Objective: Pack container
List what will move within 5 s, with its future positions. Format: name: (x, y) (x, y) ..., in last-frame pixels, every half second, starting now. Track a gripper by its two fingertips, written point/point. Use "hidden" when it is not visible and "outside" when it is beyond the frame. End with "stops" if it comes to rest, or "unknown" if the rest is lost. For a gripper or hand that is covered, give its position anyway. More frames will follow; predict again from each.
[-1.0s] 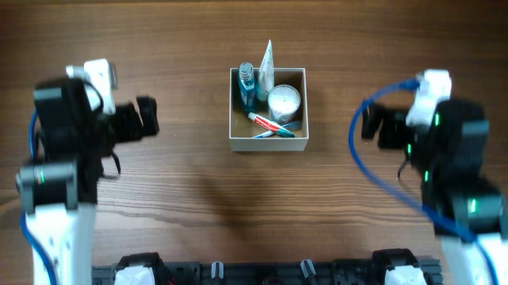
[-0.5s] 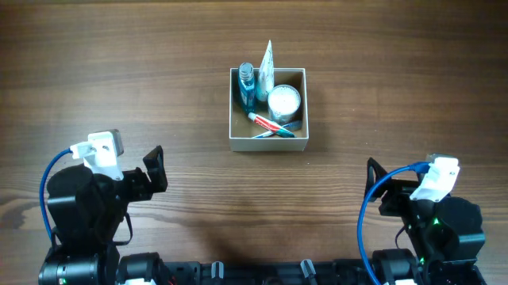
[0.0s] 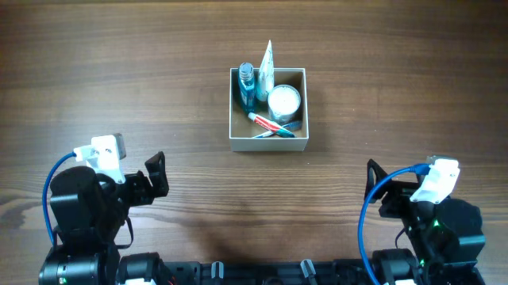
robot's left gripper: (116, 159)/(161, 155) (116, 160)/(161, 155) (117, 160)/(162, 155) (117, 160)/(162, 155) (117, 160)/(162, 155) (118, 168)/(163, 164) (135, 194)/(176, 191) (141, 190)/(179, 187) (141, 187)/(179, 185) (124, 147)/(170, 151) (132, 148)/(177, 154)
robot's right gripper: (371, 162)/(414, 166) (370, 156)/(418, 150) (351, 151)/(395, 141) stops

